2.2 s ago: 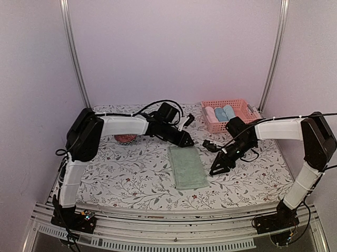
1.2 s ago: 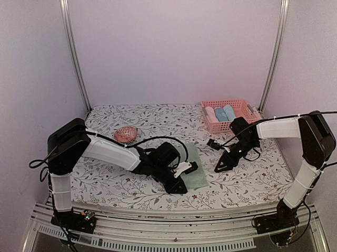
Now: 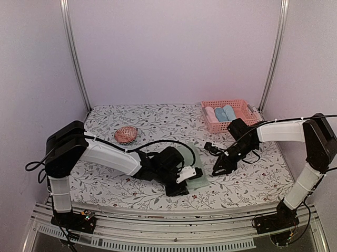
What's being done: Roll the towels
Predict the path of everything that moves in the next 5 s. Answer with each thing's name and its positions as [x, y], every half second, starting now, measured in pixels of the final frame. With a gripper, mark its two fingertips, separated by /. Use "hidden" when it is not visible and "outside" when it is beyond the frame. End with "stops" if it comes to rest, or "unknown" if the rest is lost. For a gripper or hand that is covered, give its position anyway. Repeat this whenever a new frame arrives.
green towel: [188, 167] [189, 169] [190, 171] [189, 172] [188, 173] [187, 174] [187, 174] [186, 174] [186, 174] [188, 175] [188, 176]
robot's left gripper: [186, 187]/[188, 194] [187, 188]/[188, 189] [187, 192]/[187, 193] [185, 195]/[185, 195] [184, 195]/[184, 196] [176, 194]/[177, 199] [178, 192]/[180, 198] [185, 189]/[186, 195] [185, 189]/[187, 196] [186, 193]/[186, 194] [188, 194]/[188, 194]
robot's right gripper: [213, 174]/[214, 170] [213, 175]/[214, 170] [212, 182]/[211, 171] [206, 198]/[204, 186] [201, 196]/[199, 191] [198, 194]/[198, 193] [199, 194]/[198, 193] [199, 193]/[199, 193] [199, 193]/[199, 193] [200, 194]/[200, 194] [203, 197]/[203, 197]

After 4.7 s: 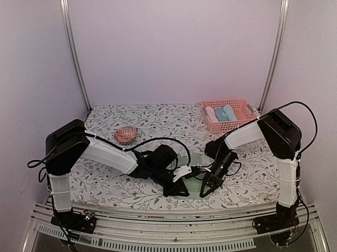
robot's left gripper: [187, 194]/[187, 195] [184, 192]/[185, 195] [187, 192]/[187, 198] [192, 196]/[192, 198] [193, 195]/[192, 201] [191, 191]/[190, 198] [189, 192]/[189, 199] [190, 196]/[190, 197] [191, 195]/[191, 196] [190, 193]/[190, 194] [189, 193]/[190, 193]
robot's right gripper: [202, 196]/[202, 196] [202, 196]/[203, 196] [202, 196]/[203, 196] [202, 196]/[203, 196] [202, 196]/[203, 196] [202, 196]/[203, 196] [202, 196]/[203, 197] [205, 191]/[206, 191] [221, 163]/[221, 160] [204, 197]/[202, 189] [199, 198]/[197, 191]

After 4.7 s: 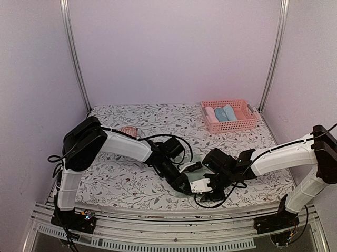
robot's left gripper: [190, 194]/[190, 194] [189, 193]/[189, 193] [188, 193]/[189, 193] [168, 181]/[171, 185] [176, 185]/[178, 196] [188, 192]/[188, 200] [187, 195]/[187, 196] [190, 191]/[190, 192] [191, 187]/[191, 187] stops
robot's right gripper: [201, 201]/[199, 193] [197, 195]/[195, 186] [195, 195]/[195, 192] [194, 196]/[194, 195] [193, 195]/[193, 195] [193, 195]/[193, 195] [195, 193]/[195, 193] [218, 159]/[217, 155] [203, 196]/[201, 187] [198, 193]/[196, 184] [197, 195]/[195, 186]

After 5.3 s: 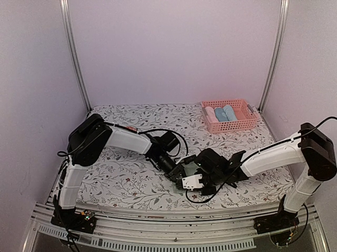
green towel: [186, 178] [184, 178] [184, 179] [184, 180] [187, 181] [193, 182] [195, 181] [194, 182] stops
robot's left gripper: [188, 186]/[188, 186] [168, 172]/[171, 175] [167, 179]/[171, 187] [184, 186]/[185, 195] [186, 188]/[186, 191] [195, 190]/[195, 191] [197, 188]/[197, 189] [195, 190]/[196, 190] [170, 179]/[174, 184] [180, 180]/[184, 195] [190, 187]/[190, 197]
robot's right gripper: [193, 189]/[193, 186] [191, 191]/[190, 189] [189, 190]/[189, 189] [190, 191]/[191, 191] [196, 183]/[196, 183] [219, 155]/[218, 148] [211, 193]/[209, 183] [200, 193]/[199, 186] [197, 195]/[196, 192] stops

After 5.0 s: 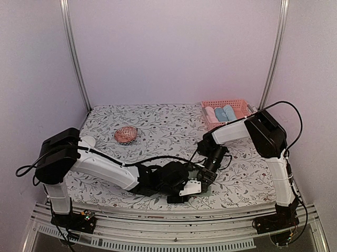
green towel: [193, 184] [194, 188] [201, 190] [202, 186] [201, 185] [199, 183] [199, 182] [199, 183] [199, 184] [201, 187] [202, 185]
robot's left gripper: [190, 187]/[190, 197] [191, 191]/[191, 195] [197, 195]/[198, 197] [197, 191]/[198, 191] [196, 190]/[198, 191] [175, 177]/[179, 182] [184, 175]/[188, 189] [195, 180]/[195, 191] [193, 184]/[193, 189] [192, 189]/[193, 193] [196, 187]/[197, 188]
robot's right gripper: [198, 194]/[197, 194] [201, 184]/[201, 183] [217, 139]/[217, 134] [214, 185]/[211, 173] [203, 195]/[202, 187] [201, 186]/[201, 184] [203, 182]/[202, 182] [203, 183]/[203, 183] [207, 174]/[206, 172] [220, 150]/[218, 143] [216, 190]/[214, 181]

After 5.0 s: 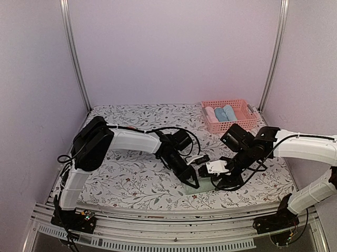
green towel: [202, 185] [201, 187] [195, 187] [193, 187] [196, 192] [198, 193] [200, 193] [200, 174] [195, 143] [197, 121] [200, 116]
robot's left gripper: [196, 187]/[197, 188] [194, 187]/[196, 188] [182, 184]/[185, 187] [168, 177]/[172, 183] [187, 186]/[189, 200] [189, 188]/[188, 198] [190, 187]/[190, 193] [188, 177]/[190, 182] [187, 148]/[190, 150] [195, 127]/[198, 127] [199, 127]/[202, 127]
robot's right gripper: [216, 190]/[213, 181] [207, 189]/[205, 178] [198, 189]/[197, 185] [197, 187]/[197, 185] [202, 192]/[201, 192] [202, 192]/[202, 192] [205, 189]/[205, 188] [217, 159]/[217, 157] [214, 140]/[216, 136] [206, 121]/[207, 118] [200, 117]/[199, 115]

